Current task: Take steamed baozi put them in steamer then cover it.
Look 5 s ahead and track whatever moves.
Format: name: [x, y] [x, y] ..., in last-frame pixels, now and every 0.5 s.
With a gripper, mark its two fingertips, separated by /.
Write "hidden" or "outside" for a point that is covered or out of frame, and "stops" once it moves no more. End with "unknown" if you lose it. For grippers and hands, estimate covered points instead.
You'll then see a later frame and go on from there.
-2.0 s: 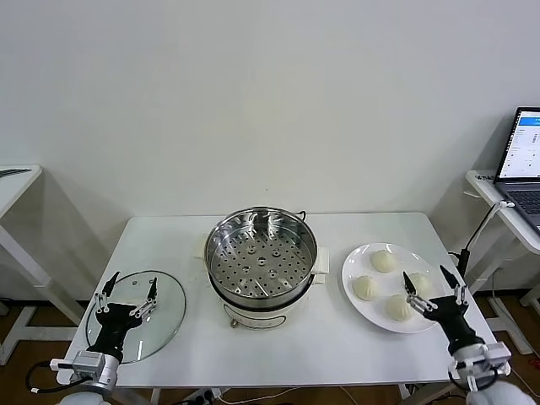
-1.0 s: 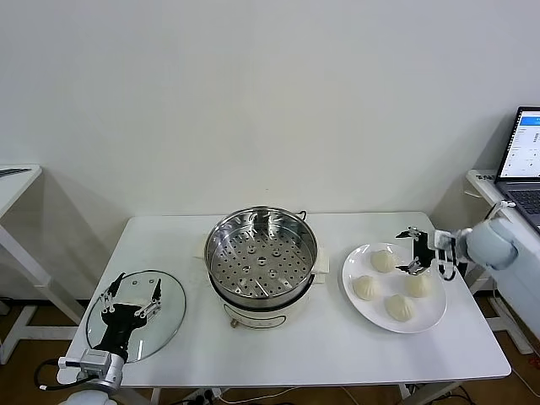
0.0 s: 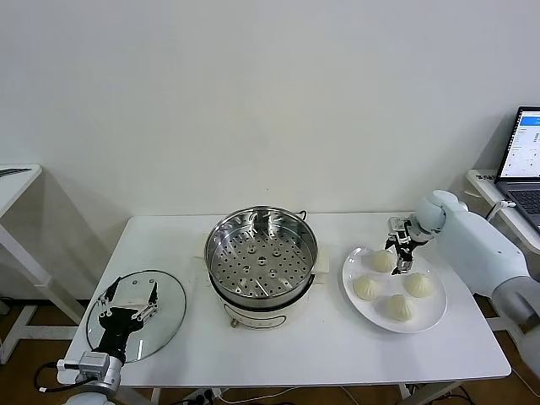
white baozi: [383, 261] [382, 248] [380, 235] [368, 222] [312, 211] [279, 217] [264, 232] stops
robot's right gripper: [389, 250]/[395, 276] [386, 254]/[391, 273] [387, 243]/[393, 263] [356, 200]/[373, 218] [292, 200]/[318, 208] [261, 224]/[286, 226] [261, 230]/[284, 234] [256, 229]/[284, 235] [280, 202]/[310, 214] [357, 222]/[376, 249] [374, 259]/[384, 287]

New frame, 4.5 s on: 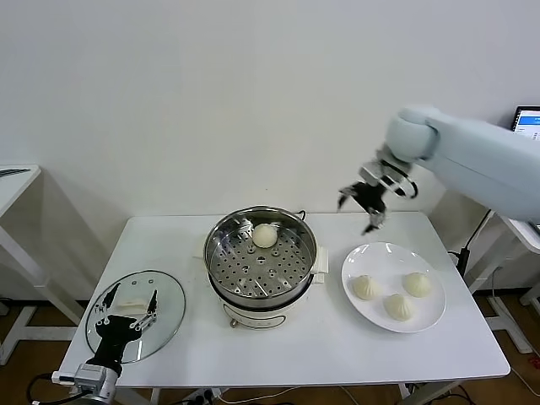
white baozi: [365, 287] [365, 287] [365, 287] [365, 287] [365, 287] [369, 267] [342, 238] [282, 240] [247, 248] [237, 258] [238, 260]
robot's left gripper: [117, 285]/[155, 292] [116, 285]/[155, 291] [117, 284]/[155, 291] [116, 285]/[154, 291] [117, 286]/[155, 292] [117, 284]/[155, 290] [117, 278]/[156, 285] [110, 277]/[150, 283] [107, 278]/[146, 284] [110, 279]/[149, 285] [115, 279]/[154, 286]
robot's right gripper: [357, 222]/[376, 249] [374, 259]/[384, 287] [374, 271]/[382, 298] [367, 276]/[375, 303] [369, 278]/[375, 300] [374, 250]/[380, 273] [336, 221]/[344, 247] [274, 227]/[282, 252] [244, 241]/[250, 264] [240, 240]/[245, 268] [290, 217]/[300, 246]

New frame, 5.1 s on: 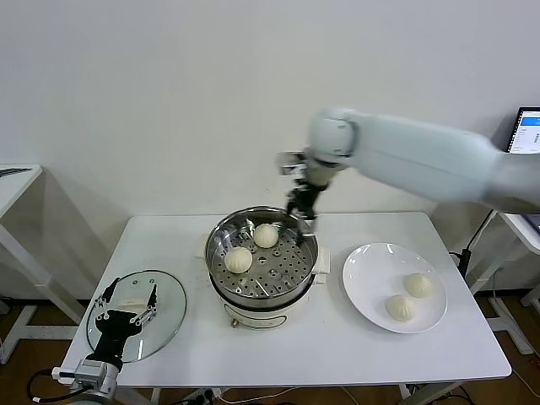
white baozi: [399, 307] [399, 307] [399, 307] [399, 307] [399, 307] [399, 307] [393, 269] [355, 214] [303, 222] [282, 244] [269, 269]
robot's right gripper: [310, 219]/[320, 247] [384, 261]/[399, 290] [409, 285]/[424, 315] [402, 292]/[416, 320] [398, 296]/[411, 323] [399, 297]/[410, 320] [389, 253]/[402, 275] [342, 205]/[365, 224] [288, 218]/[316, 225] [264, 254]/[292, 255] [254, 276]/[283, 275]

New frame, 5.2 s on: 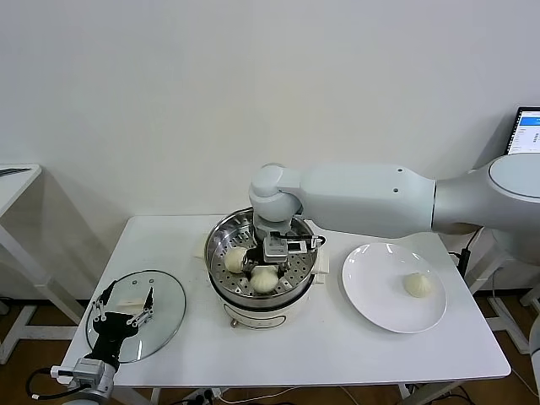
white baozi: [417, 284] [417, 284] [417, 284] [417, 284] [417, 284] [417, 284] [417, 284] [417, 284] [411, 281] [381, 266] [352, 251]
robot's left gripper: [113, 282]/[151, 289] [112, 283]/[151, 290] [115, 283]/[153, 290] [121, 282]/[159, 289] [124, 282]/[163, 290] [125, 283]/[164, 290] [125, 284]/[163, 291] [124, 283]/[162, 291] [125, 282]/[163, 290] [125, 280]/[164, 288] [126, 278]/[165, 286]
robot's right gripper: [255, 280]/[283, 280] [252, 283]/[284, 282] [272, 252]/[307, 259] [360, 230]/[385, 254] [413, 253]/[429, 281] [427, 266]/[439, 294] [421, 271]/[431, 299] [419, 276]/[428, 300] [419, 277]/[427, 299] [411, 252]/[417, 274] [367, 230]/[374, 255]

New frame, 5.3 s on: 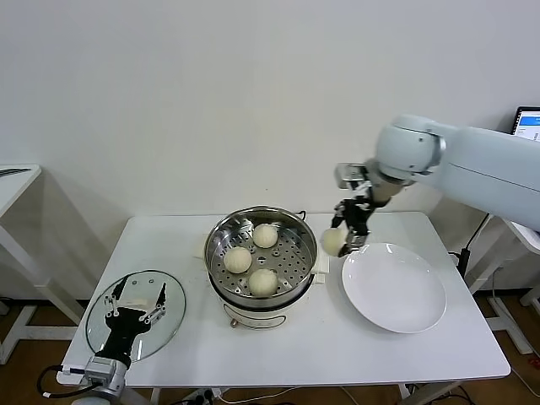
white baozi: [334, 241] [298, 243] [287, 251] [287, 258] stops
robot's left gripper: [126, 277]/[164, 285] [120, 277]/[158, 285] [117, 277]/[155, 284] [115, 278]/[153, 285] [115, 277]/[154, 283] [112, 269]/[153, 274] [115, 268]/[155, 273] [117, 273]/[155, 283] [120, 292]/[142, 309] [126, 299]/[137, 317] [127, 289]/[136, 307]
robot's right gripper: [337, 231]/[344, 257] [302, 232]/[309, 256] [291, 241]/[297, 263] [289, 241]/[297, 267] [306, 211]/[311, 240] [334, 164]/[321, 194] [393, 159]/[360, 172] [419, 239]/[385, 237] [418, 260]/[384, 255] [415, 266]/[382, 260] [413, 269]/[380, 263]

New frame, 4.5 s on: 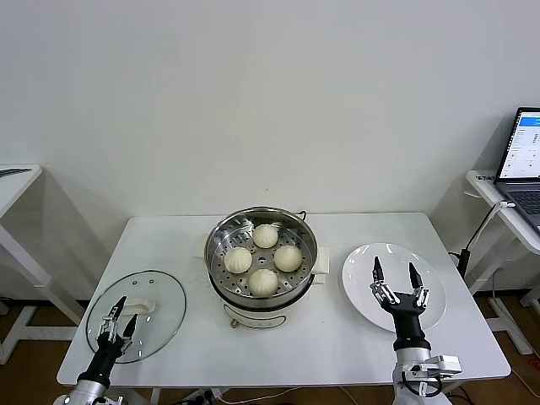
glass lid with white handle: [136, 316] [136, 316] [136, 316] [136, 317] [148, 295] [161, 273] [173, 251] [209, 247] [245, 244] [261, 245] [262, 249]
robot's left gripper: [126, 299]/[137, 317] [127, 289]/[136, 307] [130, 279]/[139, 296] [136, 284]/[140, 290] [129, 279]/[130, 281] [105, 239]/[108, 242] [166, 214]/[168, 217] [228, 209]/[229, 212] [257, 207]/[257, 211] [263, 211]/[263, 214] [266, 215]/[266, 219]
robot's right gripper: [415, 266]/[382, 260] [413, 269]/[380, 263] [410, 272]/[377, 267] [407, 274]/[374, 269] [405, 271]/[372, 266] [408, 268]/[376, 263] [416, 270]/[383, 264] [422, 274]/[388, 267] [420, 275]/[387, 268] stops

